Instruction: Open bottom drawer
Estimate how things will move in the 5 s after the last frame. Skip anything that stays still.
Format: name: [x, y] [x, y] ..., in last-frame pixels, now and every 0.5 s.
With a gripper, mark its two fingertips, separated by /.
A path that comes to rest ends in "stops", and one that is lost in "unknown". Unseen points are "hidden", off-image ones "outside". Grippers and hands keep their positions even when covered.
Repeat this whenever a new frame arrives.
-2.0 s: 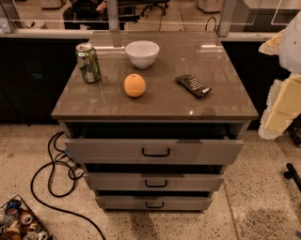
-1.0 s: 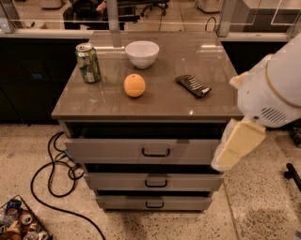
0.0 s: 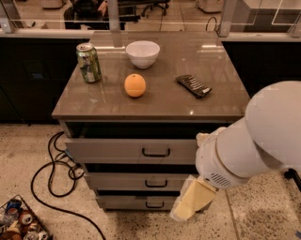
robot gripper with cream padded fingers: [198, 136]/[176, 217] [173, 146]/[148, 219] [151, 163]/[126, 230] [138, 174]/[113, 238] [137, 174]/[111, 237] [147, 175]/[125, 238] [166, 180]/[148, 238] [195, 189]/[179, 238] [204, 193]/[192, 238] [208, 196]/[199, 238] [209, 198]/[199, 238]

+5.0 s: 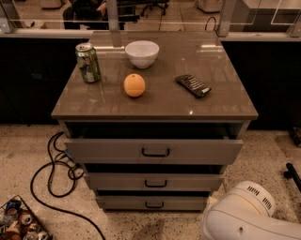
robot gripper with cream padded fingers: [209, 198]/[199, 238] [205, 199]/[194, 238] [196, 201]/[187, 238] [187, 203]/[179, 238] [183, 204]/[175, 238] [179, 205]/[171, 238] [174, 205]/[166, 238] [170, 204]/[162, 238] [167, 203]/[159, 238] [164, 201]/[157, 238] [161, 200]/[155, 238]

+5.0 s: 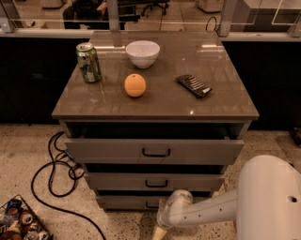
robot gripper with cream padded fingers: [161, 200]/[155, 238] [156, 201]/[149, 238] [152, 203]/[148, 238] [151, 203]/[147, 238] [150, 203]/[148, 238] [150, 203]/[148, 238] [152, 204]/[150, 238] [152, 206]/[150, 238] [153, 211]/[151, 230] [153, 216]/[152, 220] [153, 216]/[152, 219]

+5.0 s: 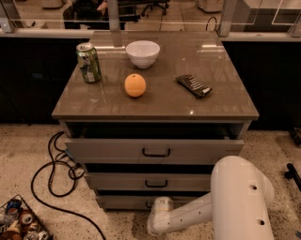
robot gripper with cream padded fingers: [153, 216]/[152, 219] [153, 216]/[152, 219] [153, 216]/[152, 219] [153, 206]/[151, 238] [154, 205]/[153, 238] [156, 205]/[155, 238] [156, 205]/[156, 238] [155, 204]/[155, 238] [154, 202]/[154, 238] [154, 201]/[153, 238] [154, 202]/[153, 232]

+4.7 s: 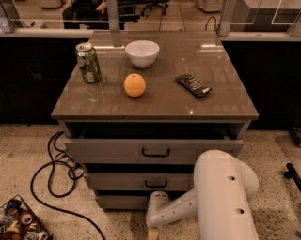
robot gripper with cream padded fingers: [154, 200]/[153, 238] [154, 203]/[153, 227] [153, 206]/[153, 215] [154, 207]/[153, 212] [154, 208]/[153, 211] [154, 208]/[153, 211] [154, 208]/[153, 211] [154, 208]/[153, 211] [154, 208]/[153, 211] [154, 208]/[153, 212] [154, 210]/[153, 214]

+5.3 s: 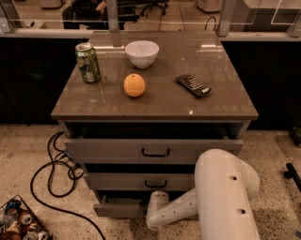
grey bottom drawer with black handle: [153, 207] [153, 210] [153, 212] [153, 214] [153, 216] [153, 218] [153, 219] [153, 222] stops
robot gripper with cream padded fingers: [154, 212]/[153, 216] [154, 219]/[153, 223] [153, 224]/[152, 227] [152, 228]/[151, 231] [151, 233]/[151, 236] [151, 237]/[151, 238] [151, 238]/[151, 238] stops

